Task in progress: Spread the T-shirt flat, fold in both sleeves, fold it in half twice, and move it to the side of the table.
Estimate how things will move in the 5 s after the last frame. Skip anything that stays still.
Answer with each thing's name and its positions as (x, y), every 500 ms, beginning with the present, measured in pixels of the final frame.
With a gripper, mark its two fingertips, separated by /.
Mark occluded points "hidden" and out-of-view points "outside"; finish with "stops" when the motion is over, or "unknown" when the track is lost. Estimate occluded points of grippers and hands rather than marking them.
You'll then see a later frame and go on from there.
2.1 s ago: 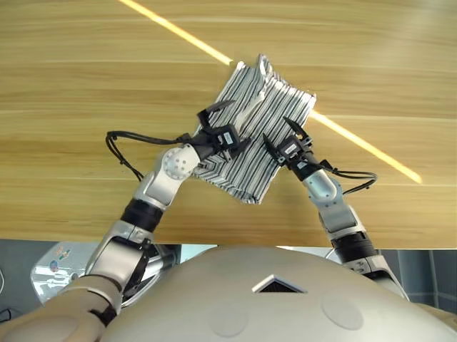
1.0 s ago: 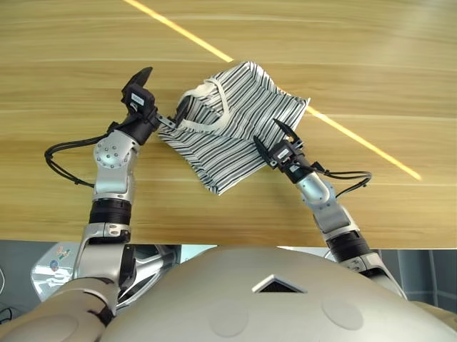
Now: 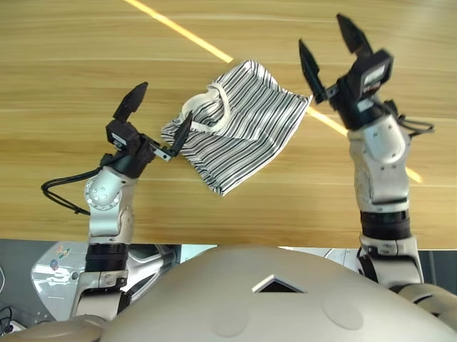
black-and-white striped T-shirt: (235, 127) (235, 127) (236, 122) (238, 115) (241, 119) (243, 136) (246, 162) (250, 162) (249, 157) (243, 151) (243, 151)
left gripper: (148, 82)/(192, 110) (183, 109)/(214, 140) (193, 113)/(219, 145) (185, 101)/(214, 133) (190, 121)/(217, 152) (199, 142)/(226, 172) (218, 152)/(241, 190) (247, 108)/(263, 150) (247, 105)/(266, 136) (208, 105)/(238, 129) (167, 109)/(195, 140)
right gripper: (300, 38)/(338, 14) (267, 57)/(293, 32) (255, 72)/(275, 50) (256, 85)/(276, 66) (271, 80)/(288, 66) (260, 73)/(283, 55) (292, 102)/(318, 84) (343, 106)/(367, 95) (349, 92)/(374, 87) (318, 109)/(344, 98) (316, 138)/(335, 121)

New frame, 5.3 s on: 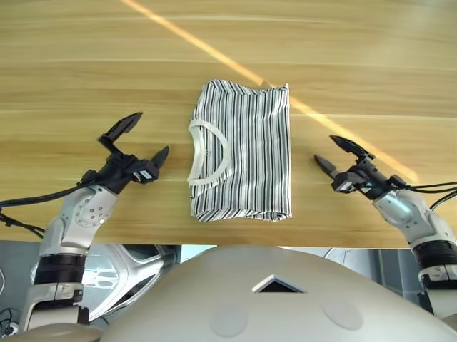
black-and-white striped T-shirt: (243, 151) (243, 151) (243, 151) (243, 151) (243, 151) (243, 151) (243, 150) (242, 152) (242, 156) (240, 144) (240, 122)
left gripper: (142, 112)/(169, 146) (137, 114)/(169, 145) (156, 172)/(161, 189) (190, 182)/(190, 197) (196, 195)/(195, 211) (203, 201)/(201, 214) (211, 200)/(208, 209) (215, 202)/(212, 208) (214, 208)/(212, 213) (203, 157)/(203, 165) (203, 113)/(205, 124)
right gripper: (314, 155)/(330, 135) (306, 160)/(318, 140) (306, 179)/(312, 160) (296, 193)/(297, 174) (295, 202)/(295, 183) (291, 206)/(290, 189) (284, 205)/(283, 192) (284, 205)/(282, 195) (293, 203)/(291, 195) (289, 162)/(288, 154) (276, 111)/(280, 102)

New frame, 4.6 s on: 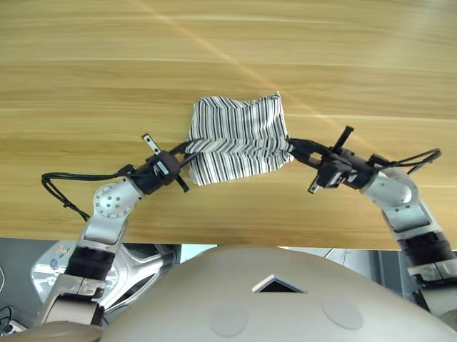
black-and-white striped T-shirt: (239, 139) (240, 118) (240, 110) (238, 103) (231, 88) (232, 87) (233, 82) (236, 89) (238, 96) (241, 103) (241, 99)
left gripper: (199, 140)/(201, 149) (203, 106)/(207, 117) (188, 90)/(201, 105) (172, 82)/(194, 98) (178, 90)/(199, 99) (197, 95)/(216, 104) (201, 94)/(221, 103) (194, 93)/(214, 100) (186, 92)/(207, 98) (178, 91)/(200, 96) (220, 95)/(238, 108)
right gripper: (287, 149)/(286, 140) (273, 102)/(278, 92) (252, 110)/(261, 92) (235, 122)/(248, 97) (244, 96)/(259, 75) (239, 77)/(257, 59) (239, 54)/(260, 38) (251, 88)/(273, 73) (263, 122)/(285, 108) (275, 155)/(298, 143) (255, 100)/(280, 79)

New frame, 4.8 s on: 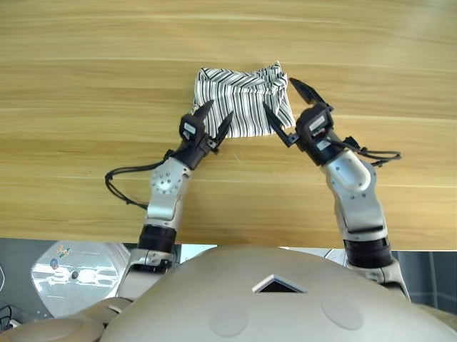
black-and-white striped T-shirt: (241, 101) (241, 96) (241, 95) (247, 90) (239, 96) (215, 112) (220, 128) (222, 132) stops
left gripper: (214, 100)/(233, 111) (228, 87)/(245, 103) (231, 86)/(248, 101) (235, 86)/(252, 101) (221, 88)/(239, 102) (199, 108)/(219, 115) (213, 130)/(232, 138) (211, 135)/(232, 144) (207, 132)/(226, 143) (206, 123)/(219, 138) (205, 118)/(213, 130)
right gripper: (263, 102)/(290, 78) (244, 98)/(264, 80) (248, 79)/(267, 61) (261, 46)/(286, 23) (256, 61)/(277, 39) (261, 81)/(282, 64) (243, 86)/(268, 62) (239, 92)/(261, 70) (238, 96)/(258, 77) (237, 94)/(257, 76) (235, 93)/(255, 75)

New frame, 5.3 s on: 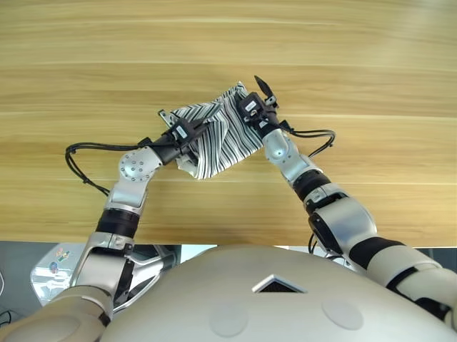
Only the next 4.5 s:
black-and-white striped T-shirt: (219, 133) (216, 133) (207, 124) (211, 133) (206, 149) (207, 143) (311, 122) (412, 115) stops
left gripper: (206, 119)/(209, 124) (180, 123)/(184, 126) (161, 95)/(164, 99) (173, 114)/(180, 123) (74, 96)/(99, 97) (89, 69)/(111, 63) (54, 104)/(72, 92) (31, 130)/(47, 115) (84, 60)/(110, 52) (154, 57)/(179, 59)
right gripper: (235, 93)/(254, 75) (234, 93)/(254, 75) (228, 95)/(248, 77) (228, 95)/(248, 77) (221, 113)/(241, 96) (197, 133)/(211, 114) (301, 116)/(313, 103) (378, 93)/(392, 85) (293, 19)/(327, 12) (298, 56)/(328, 50)

